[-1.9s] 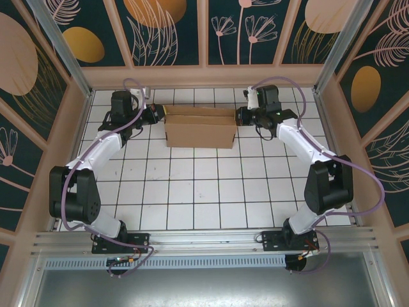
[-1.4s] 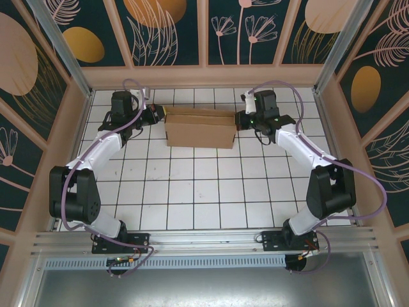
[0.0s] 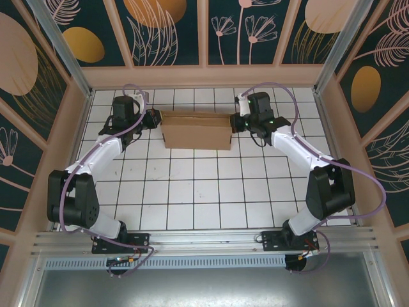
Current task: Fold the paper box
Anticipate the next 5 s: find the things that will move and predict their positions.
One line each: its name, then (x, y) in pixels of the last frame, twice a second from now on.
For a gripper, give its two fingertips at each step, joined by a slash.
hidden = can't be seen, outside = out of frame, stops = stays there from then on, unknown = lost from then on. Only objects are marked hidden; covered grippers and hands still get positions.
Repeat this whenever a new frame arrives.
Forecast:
brown cardboard box: (196, 130) (195, 131) (195, 131) (195, 132) (195, 132) (196, 132) (197, 132) (197, 132) (197, 132) (197, 132) (200, 119)
robot's left gripper: (159, 114)/(159, 114) (157, 114)/(157, 114) (156, 116)/(156, 116) (158, 123)/(158, 123) (158, 123)/(158, 123) (153, 128)/(162, 127) (152, 121)/(161, 119) (157, 126)/(163, 122) (159, 128)/(163, 125) (159, 127)/(163, 125) (164, 119)/(164, 118)
robot's right gripper: (232, 120)/(232, 120) (231, 120)/(231, 120) (230, 122)/(230, 122) (228, 125)/(231, 124) (236, 115)/(247, 115) (230, 120)/(239, 122) (230, 120)/(239, 122) (231, 121)/(240, 122) (232, 123)/(241, 125) (230, 119)/(237, 121) (232, 109)/(234, 110)

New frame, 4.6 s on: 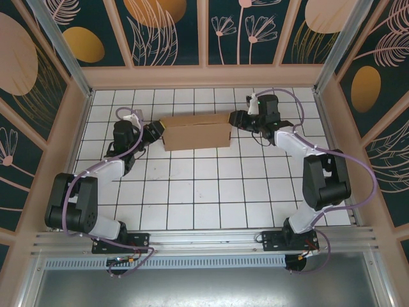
brown cardboard box: (196, 131) (201, 116) (202, 117) (205, 132) (205, 134) (205, 130) stops
robot's left gripper: (159, 127)/(163, 125) (164, 115)/(165, 114) (168, 115)/(168, 115) (165, 139)/(170, 136) (169, 133)/(173, 131) (172, 133)/(174, 132) (142, 111)/(159, 104) (104, 139)/(127, 132) (103, 141)/(126, 135) (109, 138)/(132, 135) (110, 138)/(133, 135)
robot's right gripper: (229, 119)/(235, 120) (233, 104)/(235, 104) (235, 111)/(237, 112) (235, 139)/(243, 140) (236, 131)/(242, 132) (233, 126)/(237, 127) (243, 105)/(262, 107) (275, 138)/(298, 141) (280, 142)/(302, 146) (278, 137)/(299, 140) (276, 137)/(298, 140)

